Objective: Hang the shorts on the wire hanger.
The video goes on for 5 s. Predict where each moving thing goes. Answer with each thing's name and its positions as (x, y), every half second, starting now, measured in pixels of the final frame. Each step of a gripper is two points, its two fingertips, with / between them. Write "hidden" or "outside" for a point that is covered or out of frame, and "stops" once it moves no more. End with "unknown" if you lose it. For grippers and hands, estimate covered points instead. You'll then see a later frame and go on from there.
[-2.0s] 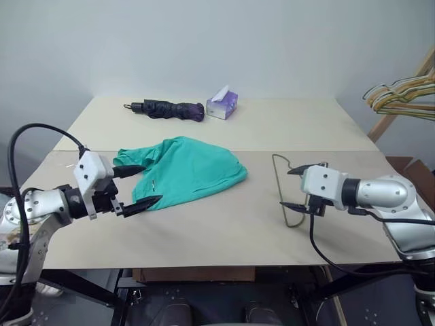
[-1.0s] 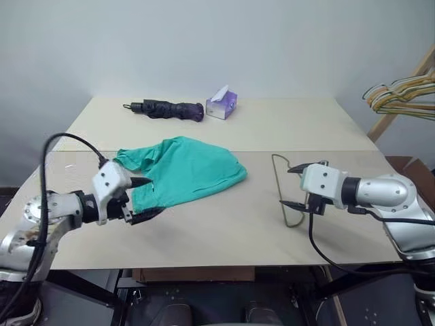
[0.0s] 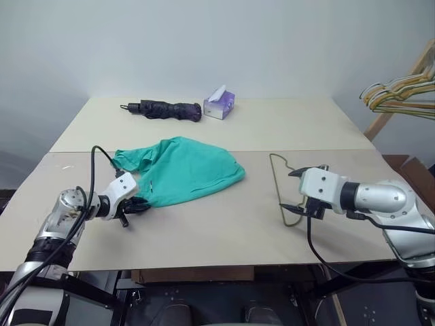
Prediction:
teal shorts: (182, 170) (177, 171) (174, 174) (173, 176) (177, 176) (182, 176) (192, 140) (196, 156) (189, 197) (186, 202) (185, 202)
green wire hanger: (293, 189) (287, 187) (287, 187) (287, 187) (290, 188) (294, 189) (295, 189) (284, 186) stops
left gripper: (148, 201)/(151, 206) (145, 203)/(147, 206) (135, 205)/(137, 208) (129, 206)/(131, 210) (133, 186)/(135, 189) (137, 160)/(139, 163) (131, 117)/(132, 120) (126, 189)/(127, 192) (120, 255)/(119, 262) (120, 242)/(116, 267) (146, 191)/(147, 224)
right gripper: (287, 175)/(279, 204) (259, 166)/(254, 193) (244, 171)/(242, 187) (233, 177)/(232, 180) (241, 166)/(240, 170) (250, 153)/(249, 157) (262, 122)/(261, 125) (256, 174)/(256, 177) (254, 219)/(256, 225) (260, 214)/(263, 227) (273, 187)/(262, 207)

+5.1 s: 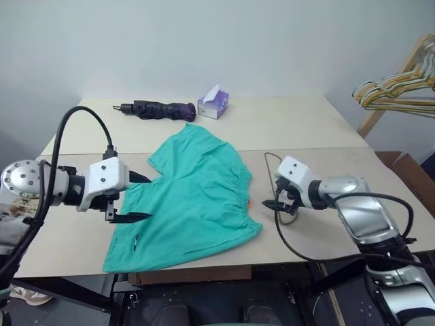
green wire hanger: (287, 187) (287, 187) (280, 186) (279, 186) (276, 166) (244, 119) (220, 120) (217, 120) (207, 113) (184, 91) (185, 90)
left gripper: (152, 181)/(153, 215) (173, 175)/(177, 207) (178, 175)/(182, 209) (183, 166)/(190, 199) (197, 143)/(207, 164) (219, 121)/(218, 127) (213, 117)/(212, 123) (208, 121)/(207, 126) (199, 117)/(198, 122) (170, 100)/(169, 105) (169, 99)/(168, 104)
right gripper: (275, 182)/(262, 202) (275, 175)/(258, 188) (273, 184)/(261, 197) (272, 189)/(270, 193) (271, 178)/(269, 181) (248, 151)/(246, 153) (231, 155)/(229, 158) (233, 150)/(227, 159) (246, 139)/(228, 169) (250, 172)/(248, 191) (229, 175)/(227, 188)

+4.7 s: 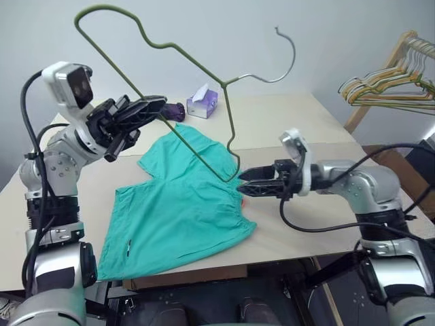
green wire hanger: (182, 86) (187, 92) (186, 91) (211, 64) (266, 147) (288, 195) (289, 209) (277, 201) (267, 200) (261, 199) (258, 197)
left gripper: (167, 97)/(165, 102) (171, 101)/(169, 105) (169, 98)/(168, 103) (177, 127)/(181, 139) (174, 170)/(179, 194) (176, 183)/(180, 211) (177, 188)/(181, 217) (175, 190)/(180, 218) stops
right gripper: (238, 177)/(236, 189) (222, 174)/(222, 187) (219, 178)/(219, 182) (224, 160)/(223, 162) (271, 209)/(270, 211) (296, 242)/(294, 245) (299, 252)/(298, 255) (292, 245)/(291, 248) (293, 239)/(293, 241) (291, 234)/(291, 237) (285, 233)/(285, 236)

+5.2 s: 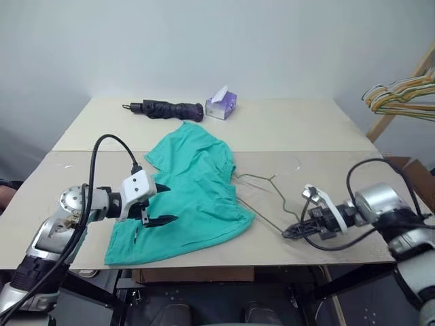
teal shorts: (180, 200) (185, 197) (189, 196) (187, 190) (169, 201) (162, 206) (155, 211) (154, 210) (154, 208) (150, 208) (149, 206)
green wire hanger: (257, 196) (254, 183) (253, 173) (239, 149) (205, 164) (198, 164) (191, 164) (190, 159) (187, 152) (179, 146) (179, 144)
left gripper: (171, 189)/(179, 217) (170, 190)/(178, 217) (169, 192)/(176, 219) (172, 183)/(179, 212) (126, 105)/(134, 140) (145, 126)/(148, 153) (164, 146)/(162, 166) (159, 156)/(161, 160) (155, 151)/(156, 155) (149, 147)/(150, 151) (147, 145)/(148, 149)
right gripper: (283, 233)/(283, 236) (276, 218)/(276, 221) (268, 207)/(268, 211) (253, 192)/(253, 194) (237, 190)/(237, 193) (235, 189)/(235, 192) (232, 189)/(232, 192) (234, 182)/(232, 188) (240, 167)/(233, 184) (250, 192)/(234, 203) (208, 197)/(206, 200)

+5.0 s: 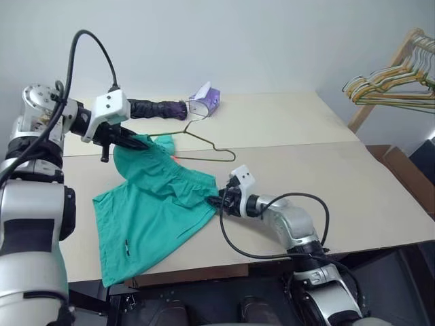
teal shorts: (149, 206) (152, 203) (181, 197) (190, 198) (195, 194) (200, 192) (201, 193) (201, 193) (201, 193) (203, 193) (223, 191)
green wire hanger: (179, 144) (179, 139) (182, 145) (178, 149) (181, 149) (188, 148) (190, 148) (189, 148) (188, 146) (199, 146) (240, 145)
left gripper: (147, 145)/(148, 149) (146, 143)/(148, 146) (149, 150)/(150, 153) (141, 154)/(143, 158) (145, 153)/(146, 156) (154, 150)/(155, 153) (156, 151)/(157, 153) (154, 150)/(156, 153) (154, 150)/(156, 153) (156, 133)/(158, 153) (159, 108)/(166, 139)
right gripper: (208, 197)/(206, 200) (218, 186)/(217, 189) (245, 165)/(245, 168) (251, 159)/(251, 162) (246, 153)/(245, 156) (233, 150)/(232, 157) (234, 143)/(231, 169) (235, 145)/(228, 170) (228, 158)/(226, 161) (237, 161)/(235, 164) (265, 162)/(264, 165)

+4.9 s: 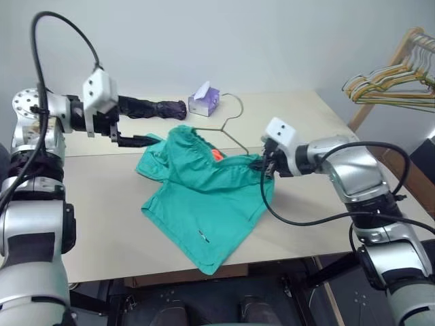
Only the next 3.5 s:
teal shorts: (209, 194) (280, 179) (367, 163) (394, 165) (392, 167) (393, 170) (393, 168) (394, 166)
green wire hanger: (217, 145) (333, 141) (427, 122) hidden hidden hidden hidden hidden
left gripper: (156, 109)/(162, 141) (171, 105)/(182, 133) (199, 113)/(213, 142) (201, 113)/(214, 143) (197, 104)/(208, 138) (196, 99)/(207, 136) (188, 113)/(204, 142) (179, 130)/(198, 154)
right gripper: (250, 163)/(249, 166) (326, 158)/(325, 161) (389, 123)/(388, 126) outside outside outside (415, 68)/(413, 81) (394, 65)/(386, 85)

